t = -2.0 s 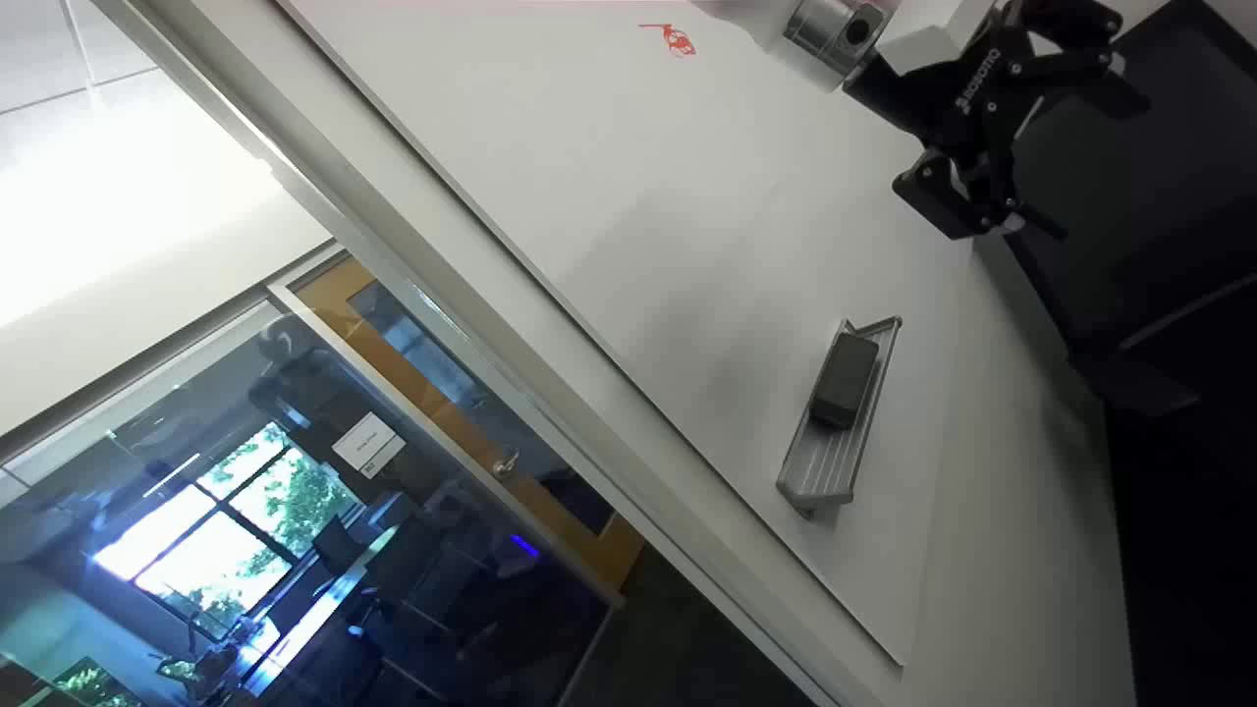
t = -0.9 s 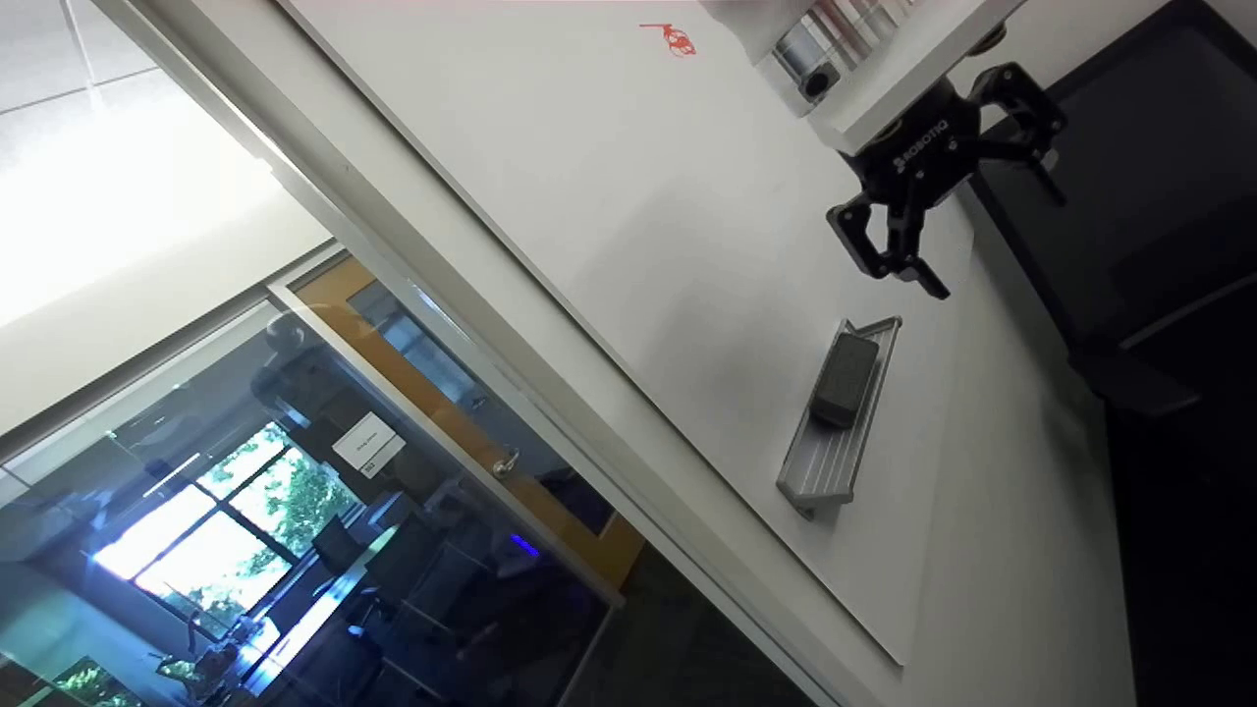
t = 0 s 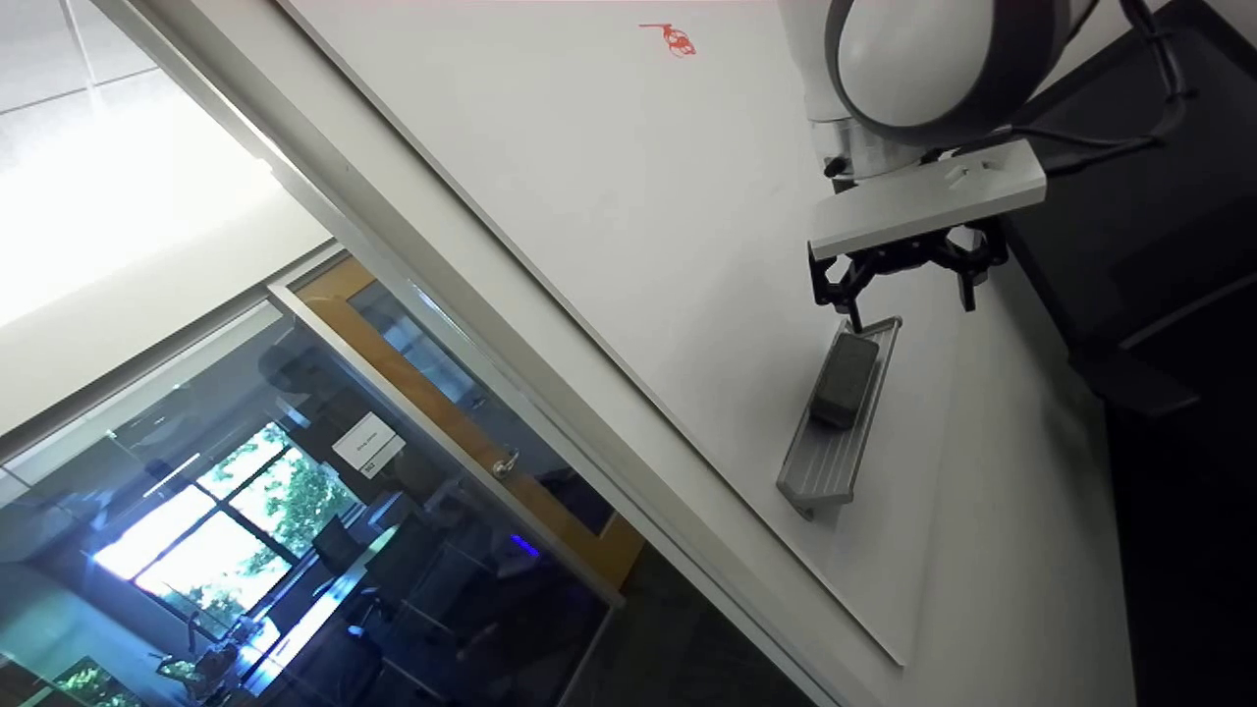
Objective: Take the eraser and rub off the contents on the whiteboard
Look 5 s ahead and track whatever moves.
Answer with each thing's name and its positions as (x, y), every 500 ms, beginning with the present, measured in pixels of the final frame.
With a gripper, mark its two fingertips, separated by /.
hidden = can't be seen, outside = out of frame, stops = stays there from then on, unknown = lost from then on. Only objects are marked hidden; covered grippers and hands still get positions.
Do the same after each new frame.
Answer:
gripper: (957, 304)/(859, 326) (949, 306)/(851, 320) (921, 338)/(829, 328) (894, 337)/(805, 320) (908, 324)/(819, 311) (920, 327)/(831, 313) (932, 331)/(844, 317) (937, 339)/(845, 332) (933, 330)/(843, 329) (932, 330)/(843, 325) (924, 344)/(838, 332)

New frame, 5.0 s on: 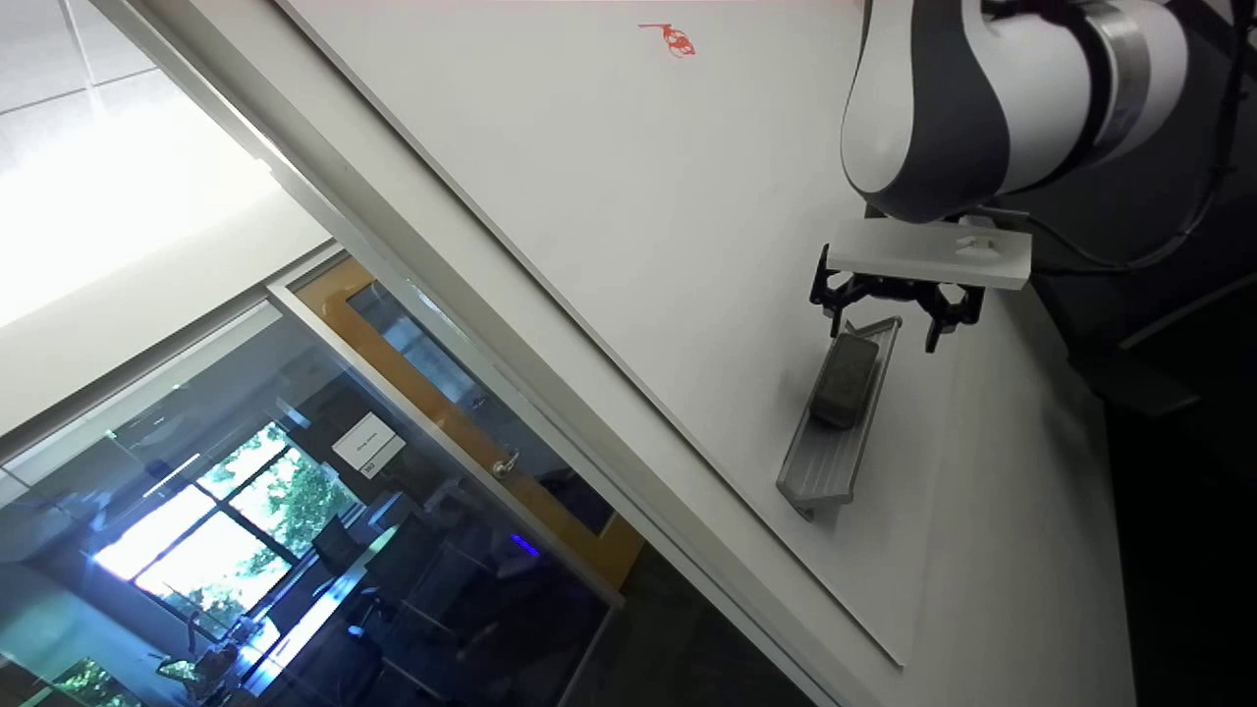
black whiteboard eraser: (845, 381) (845, 381) (845, 381) (845, 381) (844, 381) (843, 381) (832, 371) (812, 354) (784, 301) (764, 227) (735, 131)
gripper: (924, 344)/(838, 332) (901, 348)/(820, 336) (891, 359)/(814, 345) (874, 365)/(801, 350) (872, 374)/(813, 362) (865, 375)/(824, 366) (865, 376)/(824, 367) (843, 362)/(803, 352) (808, 300)/(769, 287) (786, 226)/(751, 212) (762, 135)/(732, 118)

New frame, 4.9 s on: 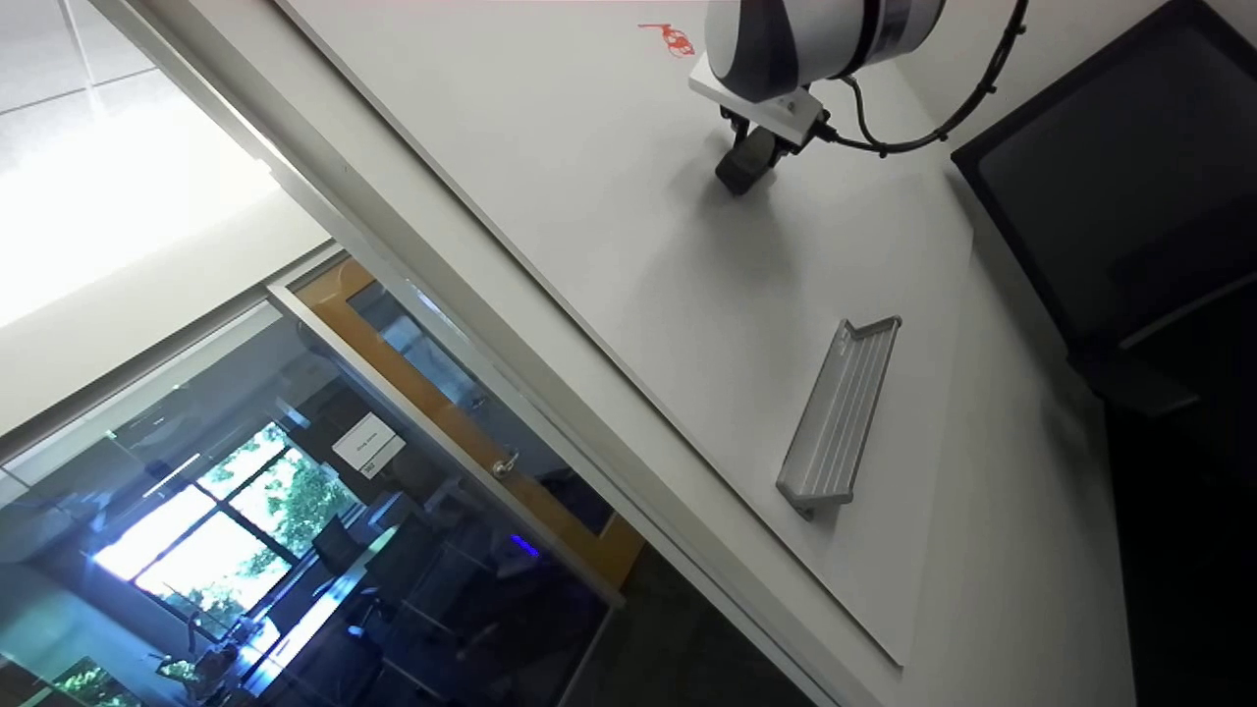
black whiteboard eraser: (748, 161) (703, 55) hidden (699, 2) (693, 0) (675, 2) (662, 16) (666, 18) (672, 20) (677, 27) (685, 48)
gripper: (771, 162)/(740, 146) (724, 49)/(696, 25) outside (716, 5)/outside outside (690, 8)/outside (683, 26)/outside (686, 27)/(661, 1) (692, 30)/(667, 4) (694, 35)/(670, 9) (707, 61)/(682, 37)

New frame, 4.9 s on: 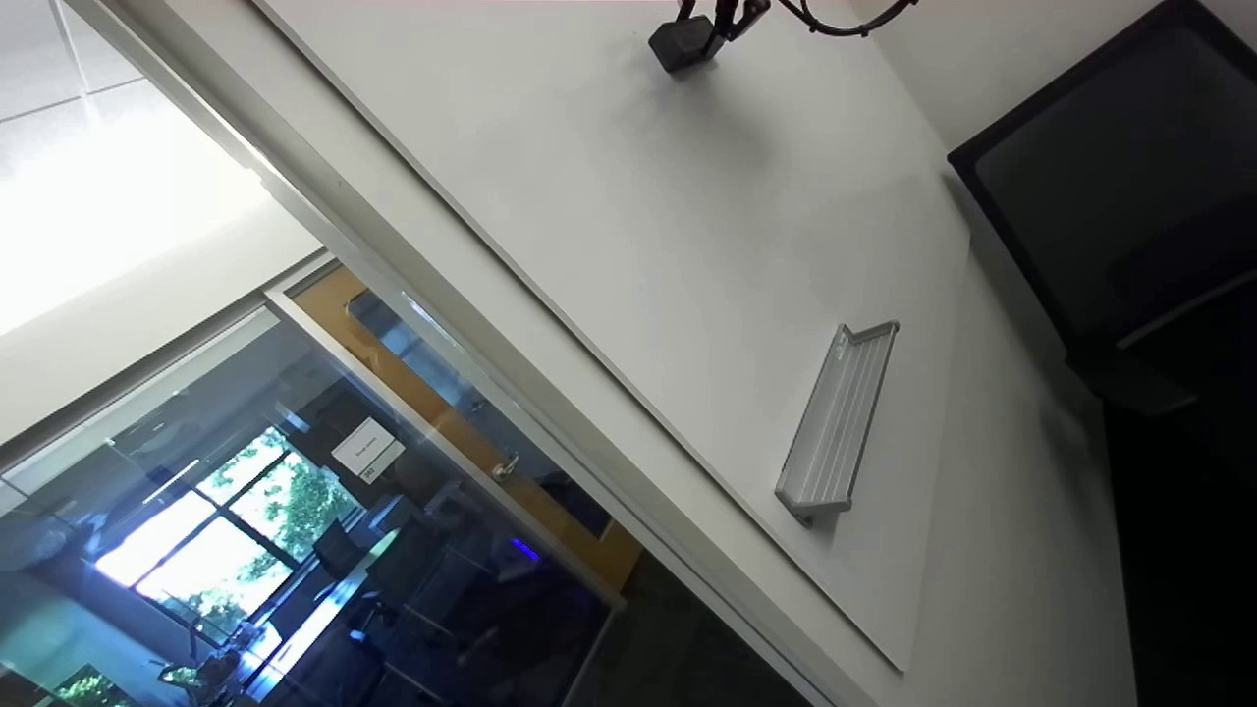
black whiteboard eraser: (683, 45) (689, 55) (689, 59) (669, 46) (645, 29) (624, 23) (629, 44) (673, 68) (723, 114) (763, 185) (785, 228)
gripper: (702, 52)/(677, 28) (713, 72)/(687, 49) (709, 69)/(682, 46) (686, 53)/(659, 28) (662, 33)/(633, 7) (646, 23)/outside (649, 43)/(613, 23) (699, 66)/(659, 55) (753, 105)/(711, 98) (793, 183)/(749, 176) (823, 239)/(777, 231)

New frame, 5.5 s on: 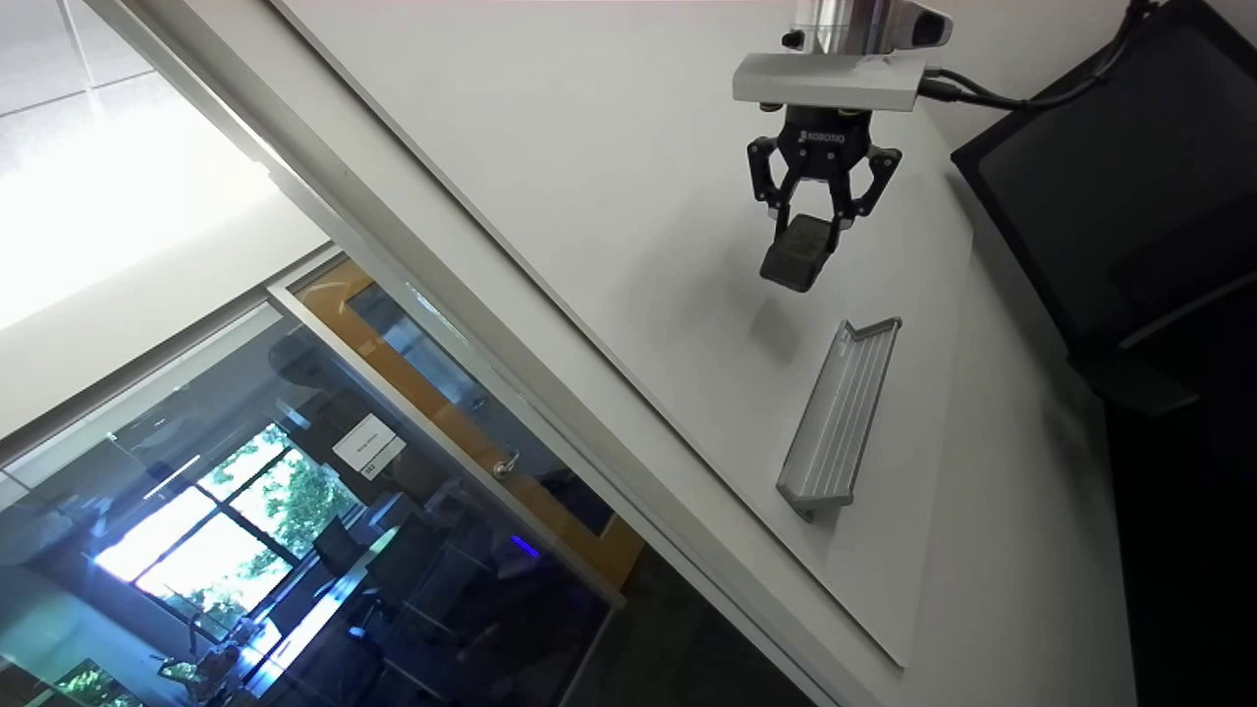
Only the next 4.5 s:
black whiteboard eraser: (797, 253) (817, 283) (846, 320) (859, 348) (855, 369) (834, 375) (839, 382) (846, 388) stops
gripper: (828, 248)/(782, 240) (846, 277)/(798, 271) (880, 313)/(831, 308) (891, 341)/(843, 335) (886, 363)/(840, 357) (863, 367)/(821, 360) (863, 368)/(820, 362) (877, 361)/(803, 352) (889, 327)/(811, 322) (919, 267)/(832, 272)

